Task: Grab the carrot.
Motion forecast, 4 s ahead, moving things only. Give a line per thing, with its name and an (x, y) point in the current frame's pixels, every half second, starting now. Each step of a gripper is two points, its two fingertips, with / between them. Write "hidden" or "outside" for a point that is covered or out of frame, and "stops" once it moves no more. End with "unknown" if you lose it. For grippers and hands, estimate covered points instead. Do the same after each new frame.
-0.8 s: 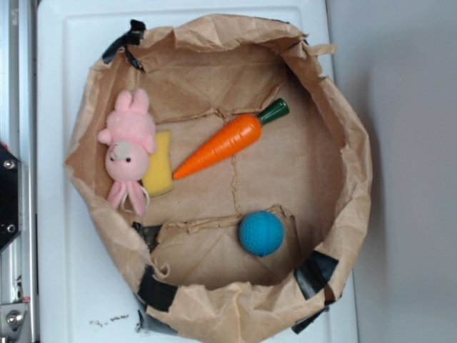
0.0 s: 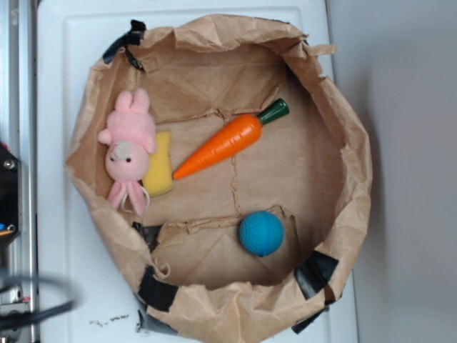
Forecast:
orange toy carrot: (231, 139) (231, 139) (231, 139) (231, 139) (231, 139) (231, 139) (231, 139) (237, 154) (244, 168)
blue ball: (261, 233) (261, 233) (261, 233) (261, 233) (261, 233) (258, 233) (253, 232) (248, 235) (242, 237)
black robot gripper: outside (54, 96)/(54, 174) (92, 91)/(92, 170) (180, 91)/(180, 164) (284, 96)/(284, 162) (298, 103)/(298, 166) (271, 109)/(271, 171) (274, 117)/(274, 177) (277, 125)/(277, 183)

